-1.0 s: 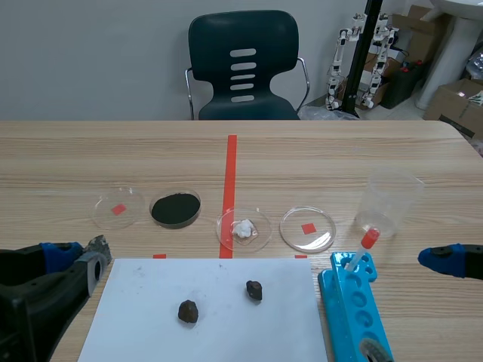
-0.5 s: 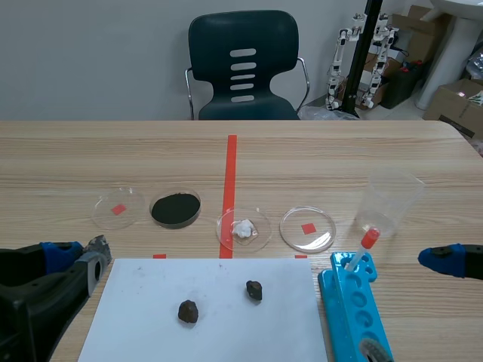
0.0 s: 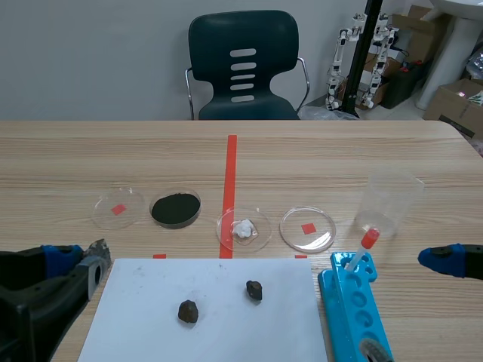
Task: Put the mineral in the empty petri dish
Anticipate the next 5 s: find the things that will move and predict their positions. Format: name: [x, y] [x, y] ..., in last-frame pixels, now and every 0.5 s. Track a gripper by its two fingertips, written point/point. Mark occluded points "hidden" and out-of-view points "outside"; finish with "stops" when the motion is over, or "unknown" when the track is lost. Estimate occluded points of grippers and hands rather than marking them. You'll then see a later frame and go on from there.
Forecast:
dark grey mineral rock: [97, 250] [92, 269] [107, 286] [117, 286] [124, 285] [133, 286] [139, 288] stops
robot's left gripper: [83, 262]/[95, 267] [80, 277]/[91, 281] [98, 297]/[108, 299] [113, 288]/[122, 289] [120, 286]/[128, 287] [131, 288]/[139, 289] [129, 287]/[144, 288] [111, 288]/[160, 292] [105, 283]/[169, 290] [95, 264]/[161, 275] [95, 265]/[161, 276]

